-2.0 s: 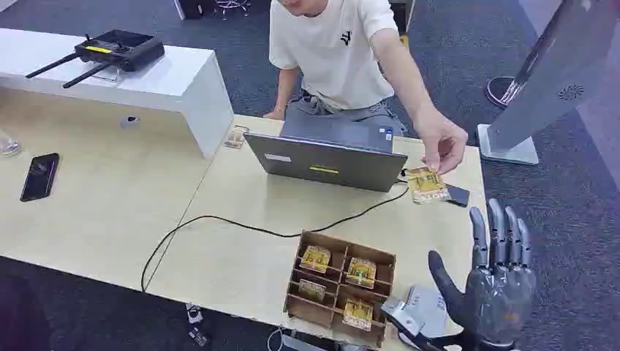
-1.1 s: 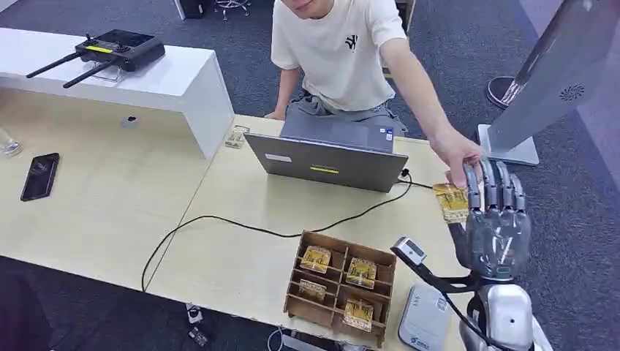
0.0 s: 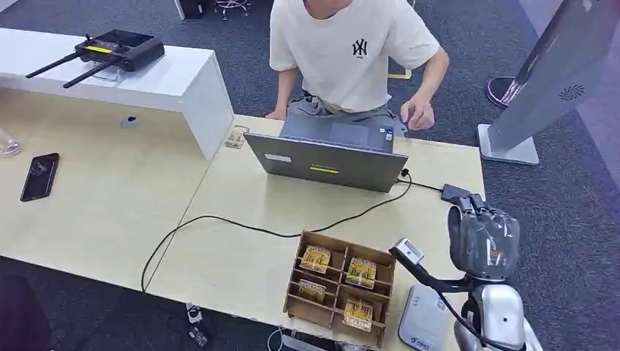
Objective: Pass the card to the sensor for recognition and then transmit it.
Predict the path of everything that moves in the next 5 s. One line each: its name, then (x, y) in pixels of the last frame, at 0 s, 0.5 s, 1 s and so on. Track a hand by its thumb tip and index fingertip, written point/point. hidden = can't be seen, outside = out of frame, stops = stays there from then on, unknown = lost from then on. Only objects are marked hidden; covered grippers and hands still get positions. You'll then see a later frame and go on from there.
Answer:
yellow printed card: hidden (471, 202) (499, 233) (480, 281) (449, 300) (431, 311) (424, 319) (427, 321) (432, 324) stops
robot hand: (455, 208)/(462, 199) (475, 206)/(475, 198) (503, 238)/(508, 230) (489, 288)/(497, 279) (457, 305)/(468, 298) (435, 315)/(450, 309) (426, 320)/(440, 313) (428, 322)/(439, 315) (433, 325)/(441, 317) stops
human hand on the left: (284, 118)/(265, 119) (285, 118)/(269, 120) (289, 114)/(279, 121) stops
human hand on the right: (404, 120)/(412, 126) (380, 122)/(389, 133) stops

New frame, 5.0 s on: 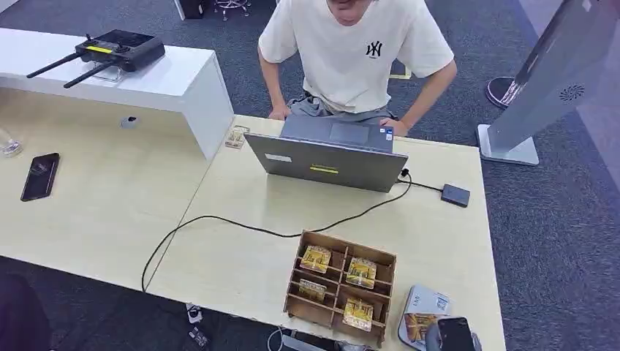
yellow printed card: (432, 329) (434, 328) (434, 327) (434, 327) (434, 326) (444, 316) (468, 296) (430, 255) (418, 182) (435, 163) (434, 150)
robot hand: (433, 328)/(442, 320) (433, 328)/(442, 320) (432, 328)/(442, 319) (432, 328)/(442, 319) (433, 327)/(443, 318) (446, 318)/(454, 310) (476, 301)/(481, 293) (437, 259)/(438, 250) (422, 183)/(425, 174) (436, 164)/(439, 151) (419, 189)/(449, 138)
human hand on the right: (382, 121)/(390, 133) (381, 121)/(390, 133) (381, 121)/(389, 133) (380, 121)/(389, 133) (381, 122)/(390, 133) (380, 115)/(386, 124) (374, 97)/(373, 101) (391, 116)/(394, 133) (393, 150)/(432, 167) (414, 161)/(444, 162) (418, 148)/(435, 165)

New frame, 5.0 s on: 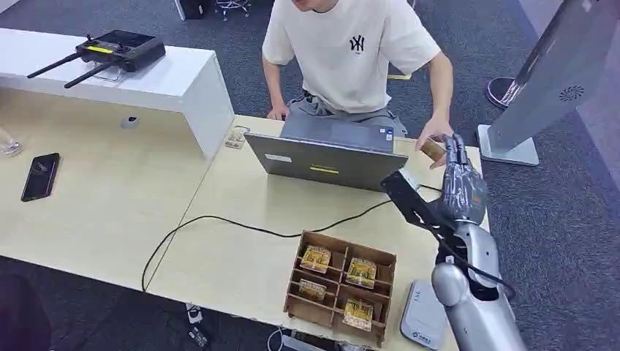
yellow printed card: (434, 150) (425, 146) (426, 151) (419, 151) (427, 156) (424, 159) (422, 157) (419, 157) (421, 157) (426, 159) (431, 162)
robot hand: (419, 189)/(449, 138) (401, 209)/(454, 157) (406, 289)/(448, 258) (382, 325)/(412, 287) (362, 331)/(381, 284) (370, 325)/(367, 310) (361, 327)/(368, 294) (359, 327)/(361, 308) (356, 328)/(356, 316) (353, 330)/(352, 312) (352, 331)/(351, 314)
human hand on the right: (418, 148)/(435, 165) (412, 148)/(431, 160) (413, 157)/(432, 164) (410, 150)/(430, 163) (416, 155)/(438, 163) (413, 159)/(434, 167) (409, 159)/(430, 167) (407, 157)/(429, 165) (409, 156)/(434, 161) (414, 158)/(440, 158) (417, 166)/(445, 161)

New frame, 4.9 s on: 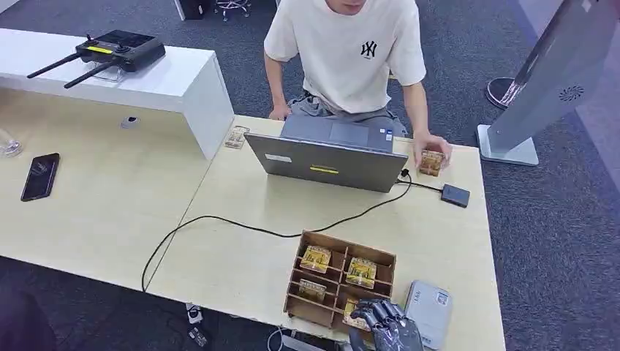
yellow printed card: (358, 314) (358, 314) (358, 314) (358, 314) (358, 314) (359, 314) (361, 314) (367, 313) (374, 302) (386, 294) (397, 290)
robot hand: (353, 331)/(352, 315) (350, 332)/(350, 309) (350, 332)/(349, 308) (352, 333)/(351, 314) (352, 335)/(351, 316) (356, 331)/(354, 318) (359, 326)/(358, 318) (366, 320)/(366, 312) (378, 310)/(379, 303) (393, 303)/(395, 295) (405, 300)/(409, 291)
human hand on the right: (418, 166)/(446, 161) (417, 166)/(444, 163) (414, 162)/(440, 162) (409, 159)/(432, 167) (414, 162)/(436, 161) (411, 160)/(434, 162) (408, 157)/(433, 164) (410, 157)/(433, 160) (413, 158)/(434, 159) (412, 160)/(436, 160) (408, 158)/(434, 162)

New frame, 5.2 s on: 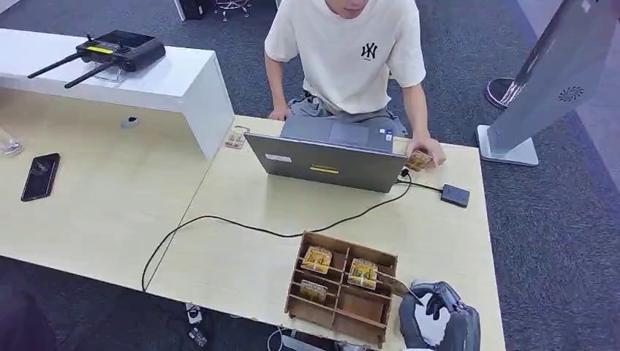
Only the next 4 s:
yellow printed card: (399, 288) (407, 283) (410, 257) (397, 197) (384, 138) (407, 131) (419, 135) (434, 146) (444, 154)
robot hand: (408, 299)/(413, 289) (418, 294)/(421, 286) (419, 268)/(421, 261) (401, 205)/(403, 197) (384, 142)/(384, 133) (403, 133)/(404, 124) (414, 141)/(420, 121) (405, 161)/(440, 101) (391, 179)/(457, 123)
human hand on the right: (407, 157)/(433, 163) (408, 155)/(435, 161) (408, 159)/(435, 163) (409, 158)/(434, 163) (411, 157)/(433, 164) (397, 128)/(431, 127) (406, 131)/(438, 130) (422, 151)/(443, 146) (432, 160)/(453, 148)

